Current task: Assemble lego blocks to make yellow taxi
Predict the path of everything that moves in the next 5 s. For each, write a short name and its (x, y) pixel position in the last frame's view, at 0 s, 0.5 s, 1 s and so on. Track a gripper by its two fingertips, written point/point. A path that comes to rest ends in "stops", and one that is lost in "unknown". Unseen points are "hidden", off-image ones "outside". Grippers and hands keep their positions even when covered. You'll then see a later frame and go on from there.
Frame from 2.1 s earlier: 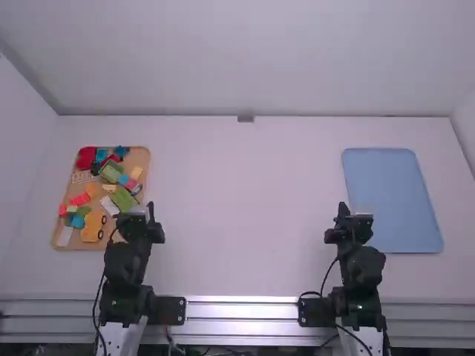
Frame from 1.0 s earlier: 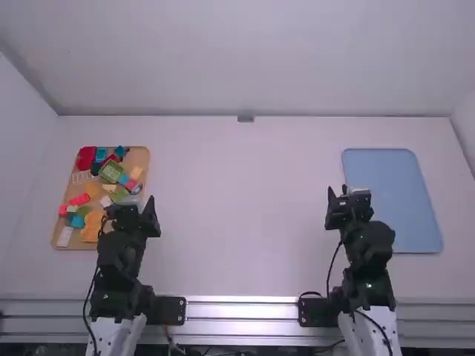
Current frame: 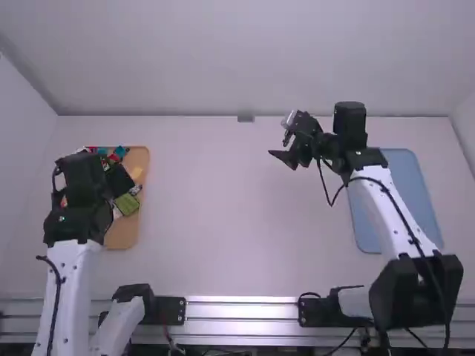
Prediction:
yellow wheeled lego car base: hidden (94, 226) (94, 226) (94, 226) (94, 226) (94, 226) (94, 226) (94, 226) (93, 227) (91, 223) (103, 201)
robot's left gripper: (88, 189)/(118, 171) (60, 190)/(90, 166) (64, 203)/(90, 176) (63, 211)/(94, 191) (56, 215)/(92, 202) (67, 220)/(100, 212) (73, 230)/(105, 228) (80, 233)/(110, 231) (87, 234)/(106, 232) (82, 232)/(100, 229) (104, 185)/(123, 189)
robot's right gripper: (269, 150)/(282, 122) (256, 148)/(262, 118) (256, 148)/(263, 120) (259, 145)/(269, 118) (257, 151)/(264, 122) (250, 159)/(251, 126) (249, 154)/(250, 121) (249, 154)/(251, 123) (246, 155)/(249, 124) (249, 153)/(253, 122) (251, 152)/(255, 121)

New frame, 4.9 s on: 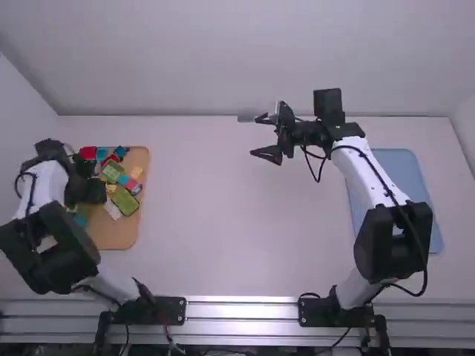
yellow wheeled lego car base: (88, 200) (162, 203) (237, 205) (239, 211) stops
robot's left gripper: (85, 202)/(105, 201) (179, 175)/(189, 189) (228, 197)/(229, 213) (234, 201)/(235, 227) (218, 176)/(227, 202) (145, 157)/(173, 168) (93, 185)/(125, 173) (70, 204)/(99, 184) (77, 203)/(102, 181) (91, 195)/(112, 173) (101, 189)/(112, 176)
robot's right gripper: (251, 152)/(256, 121) (253, 155)/(256, 124) (269, 152)/(273, 121) (268, 152)/(271, 122) (251, 161)/(252, 129) (250, 157)/(250, 122) (249, 154)/(250, 120) (249, 149)/(251, 116) (249, 147)/(252, 115) stops

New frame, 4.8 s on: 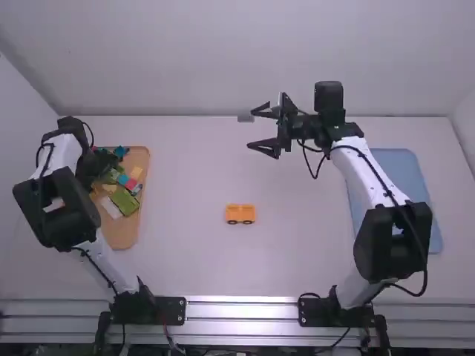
robot's left gripper: (96, 190)/(114, 169) (102, 191)/(109, 182) (99, 194)/(107, 182) (100, 193)/(106, 181) (111, 194)/(117, 185) (111, 195)/(116, 186) (111, 196)/(116, 187) (113, 193)/(115, 189) (108, 197)/(111, 192) (108, 149)/(114, 145) (192, 145)/(198, 148)
robot's right gripper: (249, 144)/(252, 113) (249, 145)/(252, 113) (249, 145)/(252, 114) (249, 145)/(252, 114) (249, 145)/(252, 114) (249, 145)/(253, 114) (250, 144)/(254, 113) (250, 144)/(254, 113) (249, 143)/(253, 112) (246, 142)/(250, 112) (226, 148)/(236, 132)

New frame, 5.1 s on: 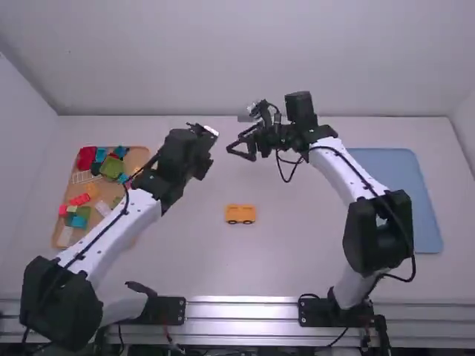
small yellow lego block: hidden hidden hidden hidden hidden hidden (237, 170) (236, 171) (234, 173) (232, 174) (245, 179)
robot's left gripper: (198, 145)/(204, 149) (218, 151)/(223, 156) (229, 155)/(233, 160) (229, 156)/(233, 160) (225, 149)/(239, 165) (214, 149)/(239, 167) (211, 150)/(227, 172) (226, 165)/(231, 193) (231, 174)/(233, 188) (231, 176)/(233, 183) (228, 172)/(231, 180)
robot's right gripper: (230, 148)/(240, 137) (244, 150)/(247, 146) (236, 154)/(239, 151) (232, 156)/(235, 154) (231, 156)/(234, 155) (239, 148)/(241, 145) (239, 166)/(240, 158) (234, 180)/(233, 171) (233, 180)/(232, 171) (233, 180)/(232, 170) (250, 163)/(257, 136)

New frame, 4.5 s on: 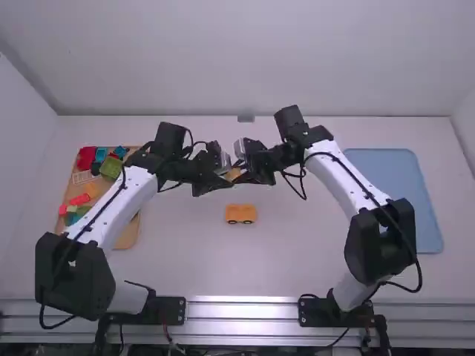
small yellow lego block: (232, 174) (245, 179) (257, 184) (270, 195) (280, 212) stops
robot's left gripper: (231, 176)/(233, 183) (228, 172)/(231, 180) (239, 180)/(242, 187) (267, 191)/(269, 198) (275, 206)/(275, 214) (272, 198)/(274, 225) (254, 158)/(261, 186) (212, 148)/(224, 179) (210, 174)/(218, 206) (227, 181)/(228, 213) (229, 180)/(230, 212)
robot's right gripper: (233, 180)/(232, 170) (250, 163)/(257, 136) (275, 153)/(302, 134) (300, 175)/(337, 167) (313, 180)/(352, 177) (313, 181)/(352, 177) (297, 177)/(332, 163) (284, 181)/(295, 152) (283, 200)/(283, 171) (278, 218)/(276, 192) (279, 219)/(278, 201)

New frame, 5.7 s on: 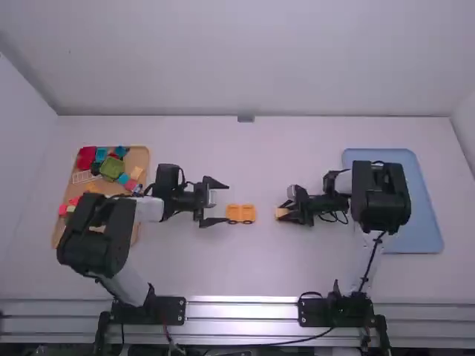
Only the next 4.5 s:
small yellow lego block: (282, 214) (273, 202) (262, 200) (254, 204) (250, 207) (245, 211) stops
robot's left gripper: (229, 188)/(230, 219) (233, 195)/(234, 222) (243, 202)/(243, 221) (243, 204)/(243, 219) stops
robot's right gripper: (279, 218)/(278, 210) (272, 205)/(271, 195) (256, 207)/(255, 198) (247, 213)/(248, 205) (250, 211)/(251, 203) (245, 216)/(246, 208) (245, 220)/(247, 203) (247, 216)/(249, 206) stops

